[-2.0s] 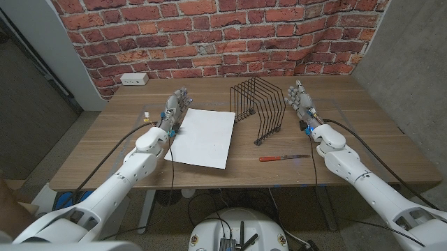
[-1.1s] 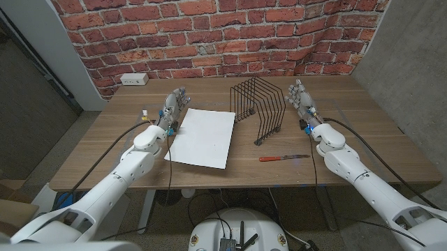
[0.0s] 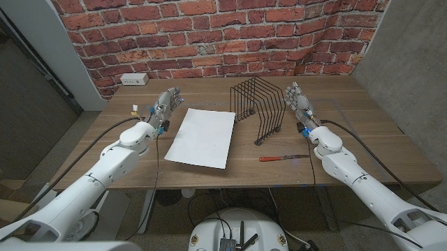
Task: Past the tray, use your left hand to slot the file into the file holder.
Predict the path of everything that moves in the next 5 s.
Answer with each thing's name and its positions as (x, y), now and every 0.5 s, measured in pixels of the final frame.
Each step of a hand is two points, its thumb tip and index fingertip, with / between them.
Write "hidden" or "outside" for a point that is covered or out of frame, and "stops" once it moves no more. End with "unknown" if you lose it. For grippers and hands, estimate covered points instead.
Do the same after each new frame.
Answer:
left robot hand: (176, 89)/(180, 89) (173, 88)/(177, 90) (172, 88)/(174, 92) (171, 87)/(172, 94) (172, 89)/(172, 98) (173, 93)/(172, 103) (175, 98)/(173, 108) (176, 102)/(172, 111) (176, 104)/(172, 114) (174, 107)/(172, 117) (172, 109)/(172, 121)

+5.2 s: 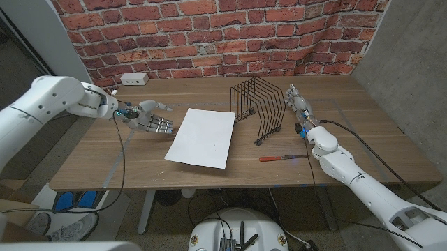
left robot hand: (172, 109)/(172, 122) (175, 111)/(177, 125) (179, 112)/(180, 126) (184, 114)/(183, 126) (188, 117)/(186, 127) (192, 121)/(190, 128) (194, 124)/(192, 128) (195, 125)/(193, 128) stops

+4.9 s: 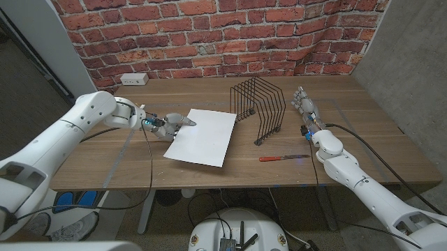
white paper file: (203, 137) (204, 137) (204, 135) (202, 133) (198, 129) (194, 124) (193, 117) (192, 111) (193, 104) (195, 97) (196, 91)
left robot hand: (196, 124)/(196, 128) (196, 124)/(196, 128) (196, 122)/(195, 126) (193, 120)/(193, 124) (189, 115)/(189, 119) (186, 109)/(186, 113) (185, 102)/(185, 106) (184, 95)/(183, 99) (186, 88)/(185, 92) (188, 81)/(187, 85) (191, 75)/(190, 77)

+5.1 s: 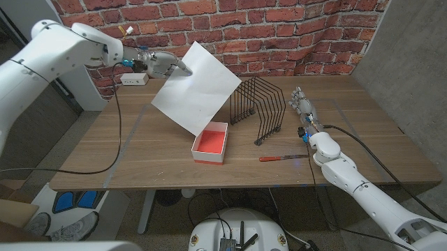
white paper file: (196, 89) (198, 84) (199, 81) (201, 80) (202, 81) (203, 79) (205, 77) (209, 72) (212, 68) (217, 62) (223, 59)
left robot hand: (191, 73)/(190, 76) (194, 68)/(192, 72) (196, 67)/(194, 70) (200, 68)/(197, 71) (203, 70)/(200, 73) (206, 70)/(203, 72) (208, 68)/(205, 69) (211, 62)/(208, 63) (214, 56)/(211, 57) (219, 49)/(215, 51) (225, 46)/(222, 47)

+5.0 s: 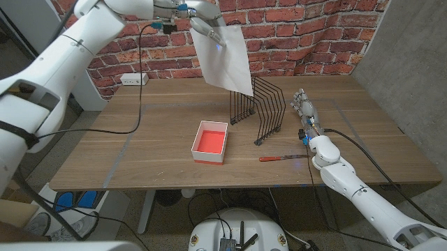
white paper file: (223, 59) (229, 57) (234, 56) (238, 57) (243, 58) (247, 60) (248, 62) (248, 63) (249, 67) (251, 71) (251, 76)
left robot hand: (225, 46)/(222, 47) (231, 45)/(229, 45) (236, 43)/(234, 43) (240, 43)/(239, 44) (245, 45)/(244, 45) (250, 47)/(248, 47) (251, 49)/(249, 49) (251, 51)/(249, 51) (253, 54)/(251, 54) (255, 57)/(253, 58) (256, 63)/(253, 63)

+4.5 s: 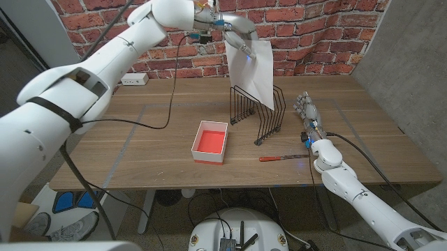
white paper file: (251, 71) (251, 76) (252, 81) (252, 84) (252, 86) (252, 90) (252, 92) (252, 95) (252, 97) stops
left robot hand: (255, 57)/(253, 58) (256, 63)/(253, 63) (256, 68)/(254, 68) (256, 73)/(254, 72) (257, 76)/(255, 75) (258, 79)/(256, 79) (259, 83)/(256, 81) (259, 86)/(256, 84) (259, 88)/(256, 87) (258, 91)/(256, 89) (258, 93)/(256, 91)

